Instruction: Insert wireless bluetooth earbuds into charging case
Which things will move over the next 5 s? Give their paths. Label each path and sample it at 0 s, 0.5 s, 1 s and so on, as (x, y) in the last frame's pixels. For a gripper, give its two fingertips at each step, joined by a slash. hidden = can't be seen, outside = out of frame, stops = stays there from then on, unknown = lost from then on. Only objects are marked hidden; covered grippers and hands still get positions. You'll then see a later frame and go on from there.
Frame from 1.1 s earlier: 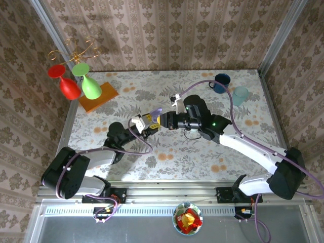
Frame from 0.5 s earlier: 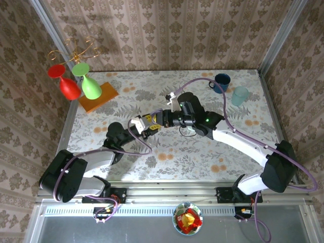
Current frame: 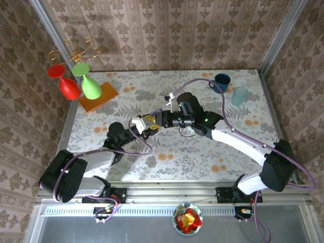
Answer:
lavender earbud charging case: (156, 116) (156, 116) (155, 116) (156, 119) (154, 118) (154, 115) (156, 112) (158, 113) (165, 116) (175, 131) (176, 138)
robot's left gripper: (157, 117)/(161, 123) (157, 118)/(161, 123) (156, 116)/(160, 122) (156, 119)/(159, 124) (154, 118)/(157, 124) (154, 115)/(158, 120) (157, 111)/(160, 116) (158, 111)/(161, 116) (152, 112)/(162, 129) (157, 127)/(163, 145) (157, 130)/(163, 148)
robot's right gripper: (154, 118)/(156, 118) (155, 118)/(159, 118) (155, 115)/(160, 114) (151, 110)/(157, 109) (153, 113)/(158, 112) (163, 113)/(169, 114) (158, 110)/(163, 114) (160, 111)/(162, 113) (170, 113)/(171, 115) (178, 129)/(180, 131) (178, 135)/(182, 138)

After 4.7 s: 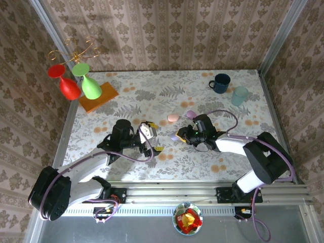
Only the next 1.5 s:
robot's left gripper: (157, 129)/(163, 147) (157, 130)/(162, 148) (137, 116)/(150, 130) (104, 116)/(122, 120)
robot's right gripper: (178, 134)/(180, 136) (178, 135)/(183, 139) (195, 114)/(208, 119) (221, 115)/(240, 117)

